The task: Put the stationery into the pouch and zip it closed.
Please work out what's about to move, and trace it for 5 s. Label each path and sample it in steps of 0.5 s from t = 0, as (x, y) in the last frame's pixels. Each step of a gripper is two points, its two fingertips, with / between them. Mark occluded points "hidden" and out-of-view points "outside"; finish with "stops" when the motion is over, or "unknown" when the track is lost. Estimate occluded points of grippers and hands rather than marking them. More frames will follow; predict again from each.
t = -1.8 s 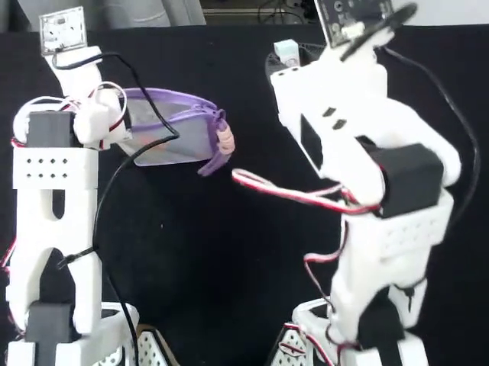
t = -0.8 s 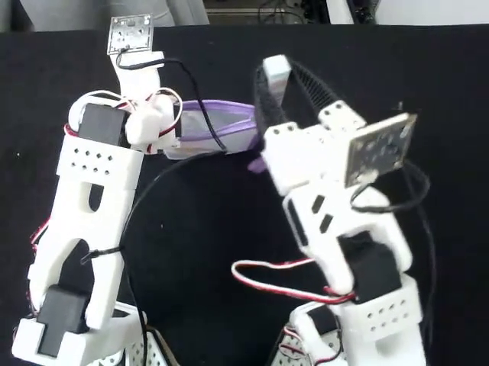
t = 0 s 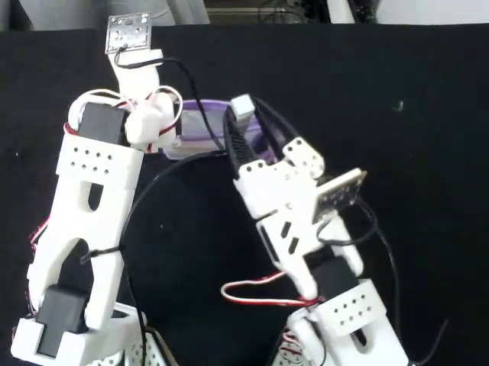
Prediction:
purple mesh zipper pouch: (214, 130) (215, 133) (217, 136) (214, 132) (211, 129) (180, 115) (163, 110) (159, 112) stops
white eraser in teal sleeve: (243, 113) (237, 121) (231, 130) (255, 124) (279, 119) (302, 164) (289, 212) (273, 233) (270, 233) (267, 232) (265, 229)
left gripper: (164, 133)/(170, 136) (167, 134)/(173, 137) (170, 136)/(176, 139) (165, 134)/(172, 137) (161, 132)/(167, 135) (130, 124)/(136, 127) (114, 122)/(120, 125) (110, 123)/(116, 126) stops
right gripper: (229, 108)/(251, 98) (222, 111)/(243, 102) (215, 114)/(234, 106) (237, 109)/(258, 99) (259, 104)/(282, 92) (289, 156)/(309, 150) (283, 205)/(301, 198) (271, 222)/(298, 211) (262, 231)/(290, 215) (258, 232)/(280, 219) (254, 227)/(271, 217)

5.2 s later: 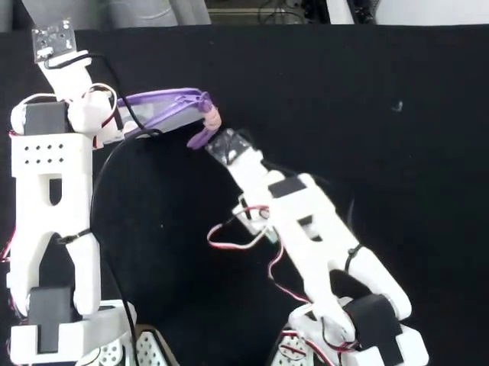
purple mesh zipper pouch: (158, 115) (171, 120) (176, 122) (177, 123) (174, 123) (173, 124) (172, 124) (172, 125) (173, 126) (170, 126) (162, 126)
white eraser in teal sleeve: (264, 227) (244, 137) (246, 95) (235, 75) (202, 85) (186, 85) (184, 77) (186, 88) (191, 100) (178, 114) (155, 115)
left gripper: (109, 125)/(115, 128) (120, 122)/(126, 125) (126, 113)/(132, 116) (127, 108)/(133, 110) (122, 106)/(128, 108) (122, 106)/(128, 108) (120, 106)/(126, 108) (119, 106)/(125, 108) (119, 106)/(125, 108) (116, 106)/(122, 108) (109, 105)/(115, 108)
right gripper: (252, 224)/(268, 213) (235, 135)/(252, 124) (232, 85)/(253, 74) (218, 61)/(241, 50) (187, 78)/(208, 66) (169, 67)/(186, 57) (166, 58)/(183, 48) (168, 71)/(186, 61) (177, 89)/(195, 78) (164, 111)/(182, 96) (141, 115)/(159, 99)

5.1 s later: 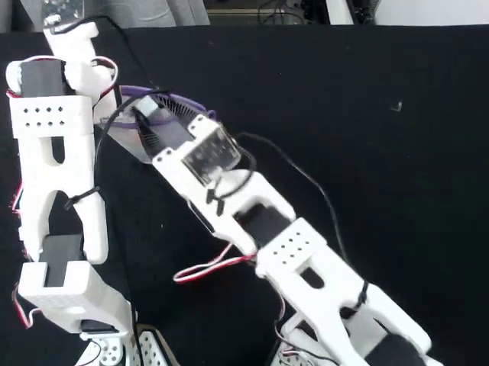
purple mesh zipper pouch: (159, 125) (162, 124) (163, 125) (164, 125) (164, 125) (169, 127) (176, 130) (183, 133) (225, 145) (255, 107) (233, 122)
white eraser in teal sleeve: (150, 111) hidden (186, 147) (186, 147) (186, 147) (189, 148) (193, 149) (196, 149) (186, 179) (280, 157) hidden
left gripper: (106, 105)/(112, 108) (111, 105)/(117, 108) (110, 105)/(116, 108) (110, 105)/(116, 108) (110, 105)/(116, 108) (114, 96)/(133, 96) (118, 84)/(154, 82) (122, 72)/(176, 67) (109, 65)/(166, 58) (96, 85)/(153, 82) (79, 99)/(133, 97)
right gripper: (135, 110)/(154, 95) (135, 110)/(189, 76) (182, 139)/(226, 105) (203, 147)/(244, 117) (207, 143)/(238, 120) (221, 131)/(245, 113) (239, 118)/(257, 106) (257, 105)/(269, 98) (289, 90)/(300, 82) (304, 53)/(316, 48) (261, 73)/(273, 67)

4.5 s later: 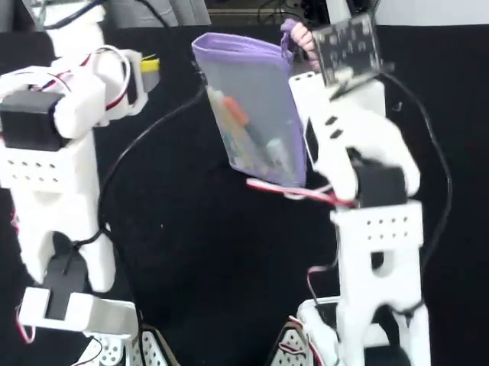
purple mesh zipper pouch: (255, 107) (233, 122) (215, 132) (210, 124) (207, 119) (210, 120) (212, 121) (213, 118) (215, 120) (218, 117) (209, 122)
white eraser in teal sleeve: (280, 157) hidden hidden hidden (233, 141) (234, 138) (235, 135) (236, 133) (236, 134) (235, 137) (225, 141)
left gripper: (96, 85)/(153, 82) (79, 99)/(133, 97) (71, 114)/(122, 111) (99, 129)/(149, 127) (127, 139)/(176, 138) (153, 130)/(199, 132) (177, 123)/(209, 126) (182, 120)/(200, 123) (192, 117)/(231, 122) (199, 104)/(235, 109) (194, 120)/(204, 123)
right gripper: (304, 53)/(316, 48) (261, 73)/(273, 67) (225, 87)/(237, 80) (216, 74)/(228, 67) (211, 64)/(222, 57) (219, 66)/(230, 58) (230, 65)/(240, 58) (240, 61)/(251, 54) (242, 72)/(253, 65) (245, 77)/(256, 69) (245, 77)/(256, 69)

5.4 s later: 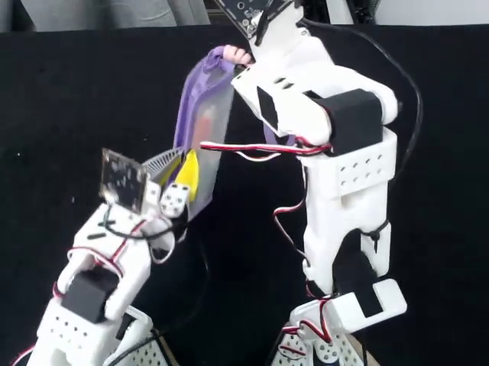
purple mesh zipper pouch: (200, 137) (186, 153) (179, 153) (191, 152) (200, 151) stops
white eraser in teal sleeve: (213, 143) (200, 160) (198, 161) hidden hidden hidden hidden hidden hidden hidden hidden
left gripper: (184, 148)/(193, 149) (170, 172)/(179, 174) (163, 171)/(171, 172) (175, 176)/(184, 178) (186, 180)/(195, 183) stops
right gripper: (244, 66)/(256, 59) (296, 63)/(340, 50) (309, 69)/(351, 61) (277, 72)/(320, 62) (247, 75)/(290, 63) (227, 77)/(271, 64) (208, 79)/(252, 66) (238, 70)/(282, 58) (269, 61)/(313, 50) (265, 64)/(305, 55) (239, 76)/(272, 67)

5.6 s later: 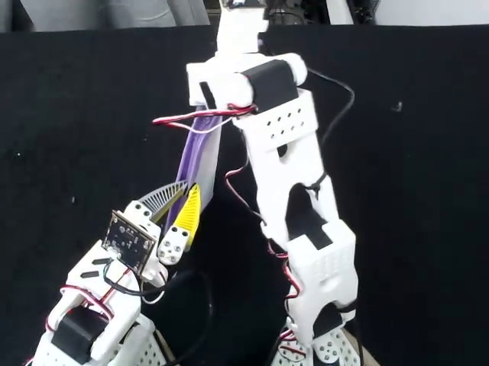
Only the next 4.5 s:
purple mesh zipper pouch: (196, 151) (203, 151) (204, 151) (207, 149) (226, 140) (268, 138) (274, 153) stops
left gripper: (189, 181)/(197, 184) (188, 180)/(197, 183) (188, 180)/(196, 183) (188, 180)/(196, 183) (193, 184)/(199, 187) (194, 188)/(199, 191) (191, 190)/(196, 193) (187, 190)/(192, 193) (163, 178)/(168, 180) (152, 173)/(157, 175)
right gripper: (208, 90)/(233, 82) (221, 84)/(235, 79) (225, 78)/(236, 74) (248, 67)/(259, 63) (281, 50)/(293, 47) (314, 50)/(326, 47) (278, 31)/(312, 23) (271, 26)/(307, 18) (291, 78)/(312, 69) (300, 105)/(314, 95)

